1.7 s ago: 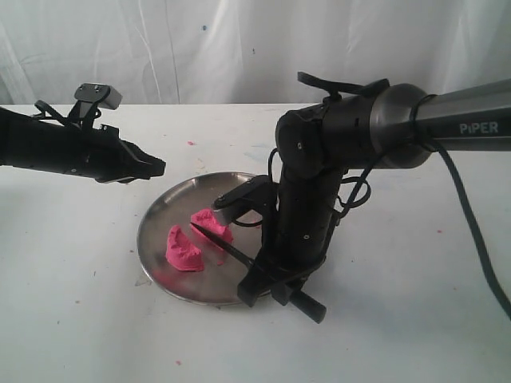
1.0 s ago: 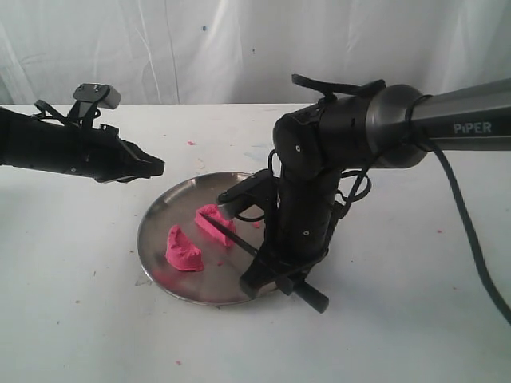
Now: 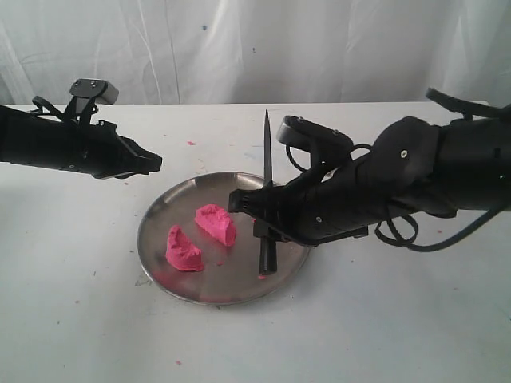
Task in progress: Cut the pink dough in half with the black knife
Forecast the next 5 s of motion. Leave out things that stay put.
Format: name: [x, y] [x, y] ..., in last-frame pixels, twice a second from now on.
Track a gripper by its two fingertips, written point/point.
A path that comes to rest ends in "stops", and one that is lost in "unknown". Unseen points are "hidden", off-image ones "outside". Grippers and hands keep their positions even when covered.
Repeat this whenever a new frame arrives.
black knife: [267, 197] [260, 194] [255, 193] [259, 205] [262, 218] [262, 226] [256, 230] [251, 233] stops
robot's right gripper: [255, 230]/[268, 233] [226, 209]/[238, 214] [241, 224]/[251, 229] [247, 246]/[256, 251] [246, 251]/[255, 257] [249, 257]/[259, 262] [246, 256]/[260, 264] [242, 243]/[256, 252] [268, 225]/[284, 233] [310, 148]/[330, 149] [406, 146]/[432, 127]

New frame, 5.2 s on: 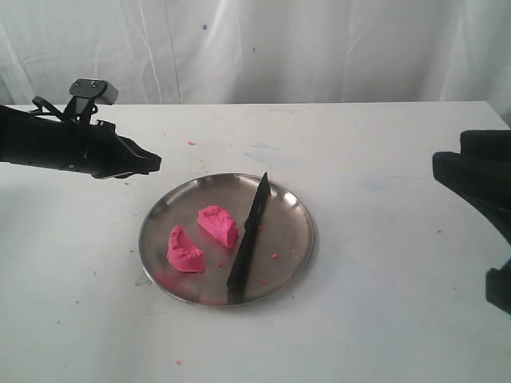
robot's left gripper: [160, 165]/[162, 165] [160, 165]/[162, 165] [159, 164]/[161, 165] [159, 164]/[161, 165] [159, 164]/[161, 165] [159, 164]/[161, 165] [159, 164]/[161, 165] [159, 164]/[161, 165] [156, 154]/[158, 154] [159, 185]/[161, 186] [136, 128]/[138, 129]
robot's right gripper: [433, 168]/[460, 147] outside outside outside outside outside outside outside stops

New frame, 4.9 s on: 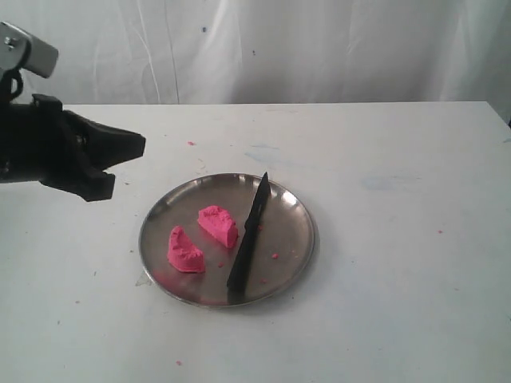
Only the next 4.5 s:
robot's left gripper: [143, 142]/[145, 144] [119, 102]/[122, 103] [38, 35]/[41, 37] outside outside outside outside outside outside outside

